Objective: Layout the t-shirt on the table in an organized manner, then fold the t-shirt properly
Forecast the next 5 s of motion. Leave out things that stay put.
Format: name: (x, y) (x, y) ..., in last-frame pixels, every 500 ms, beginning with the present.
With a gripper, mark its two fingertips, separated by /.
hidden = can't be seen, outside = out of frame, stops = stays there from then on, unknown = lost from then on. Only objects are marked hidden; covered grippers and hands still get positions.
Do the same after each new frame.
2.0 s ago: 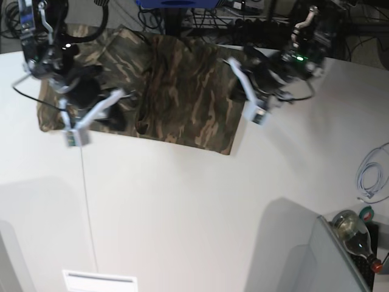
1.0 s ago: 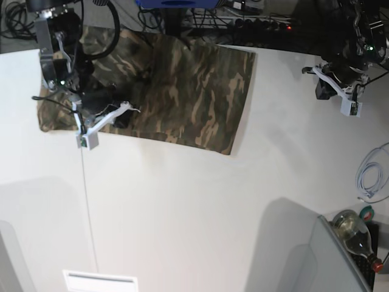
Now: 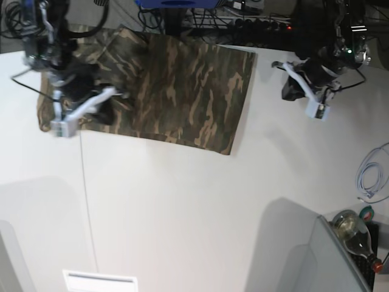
camouflage t-shirt: (145, 89) (144, 90) (142, 90) (134, 101) (132, 108) (132, 108) (134, 107) (128, 111) (131, 114) (140, 115) (148, 117)
robot's left gripper: (282, 97)/(282, 97) (171, 82)/(171, 82) (164, 65)/(164, 64) (149, 84)/(149, 84) (166, 100)/(166, 100) (262, 140)/(262, 140) (231, 135)/(231, 135) (222, 118)/(222, 118) (203, 118)/(203, 118) (204, 117)/(204, 117) (207, 116)/(207, 116)
robot's right gripper: (99, 127)/(98, 127) (39, 102)/(23, 93) (52, 87)/(37, 77) (69, 98)/(54, 92) (63, 111)/(49, 103) (66, 111)/(52, 103) (69, 100)/(64, 98) (63, 119)/(62, 119) (89, 133)/(88, 133) (132, 134)/(131, 134) (132, 134)/(131, 133)

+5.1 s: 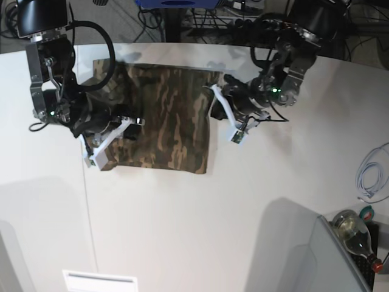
camouflage t-shirt: (150, 117) (156, 117) (167, 118) (172, 120) stops
robot's left gripper: (215, 116)/(215, 115) (231, 105)/(231, 105) (231, 98)/(231, 98) (207, 90)/(207, 90) (227, 94)/(227, 94) (321, 98)/(321, 98) (336, 98)/(336, 98) (335, 97)/(335, 97) (337, 90)/(337, 90) stops
robot's right gripper: (135, 134)/(128, 133) (165, 140)/(144, 140) (195, 139)/(173, 141) (216, 133)/(193, 137) (237, 132)/(213, 139) (175, 157)/(167, 157) (133, 145)/(131, 145) (188, 150)/(185, 150) (212, 144)/(209, 144) (192, 165)/(189, 166) (235, 160)/(233, 162)

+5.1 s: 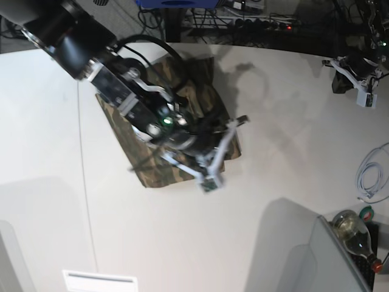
camouflage t-shirt: (171, 122) (171, 122) (171, 122) (170, 122) (168, 123) (158, 130) (162, 123) (173, 111) (170, 110) (166, 111) (165, 110)
robot's left gripper: (336, 91)/(336, 91) (312, 91)/(312, 91) (269, 101)/(269, 101) (249, 109)/(215, 93) (223, 114)/(194, 107) (208, 127)/(192, 127) (195, 125)/(194, 125) (209, 131)/(208, 129) (175, 145)/(175, 143) (166, 147)/(166, 144) (161, 172)/(166, 140)
robot's right gripper: (226, 160)/(223, 161) (159, 103)/(156, 103) (166, 105)/(163, 105) (132, 100)/(129, 100) (122, 98)/(119, 99) (112, 102)/(109, 102) (111, 101)/(108, 101) (80, 112)/(77, 111) (80, 104)/(77, 104) (81, 103)/(78, 102) (81, 107)/(78, 106)

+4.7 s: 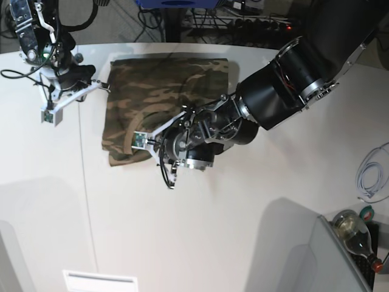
robot's left gripper: (164, 150)/(164, 146) (167, 204)/(164, 167) (289, 153)/(289, 153) (295, 118)/(295, 118) (262, 118)/(262, 118) (276, 113)/(275, 113) (280, 113)/(280, 113) (319, 105)/(319, 105) (325, 98)/(325, 98) (323, 94)/(323, 94) (311, 71)/(311, 71)
robot's right gripper: (81, 103)/(79, 102) (78, 120)/(75, 119) (117, 158)/(92, 153) (115, 148)/(92, 143) (108, 141)/(105, 140) (98, 139)/(96, 139) (102, 131)/(87, 127) (94, 127)/(93, 127) (100, 114)/(99, 114) (120, 82)/(118, 82) (97, 70)/(95, 69)

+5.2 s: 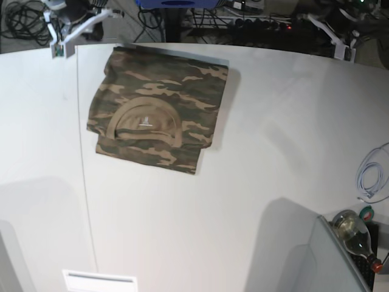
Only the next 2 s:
robot's left gripper: (311, 49)/(311, 49) (289, 6)/(289, 6) outside outside outside
robot's right gripper: (96, 40)/(94, 39) outside outside (75, 3)/(73, 4) (83, 11)/(82, 11)

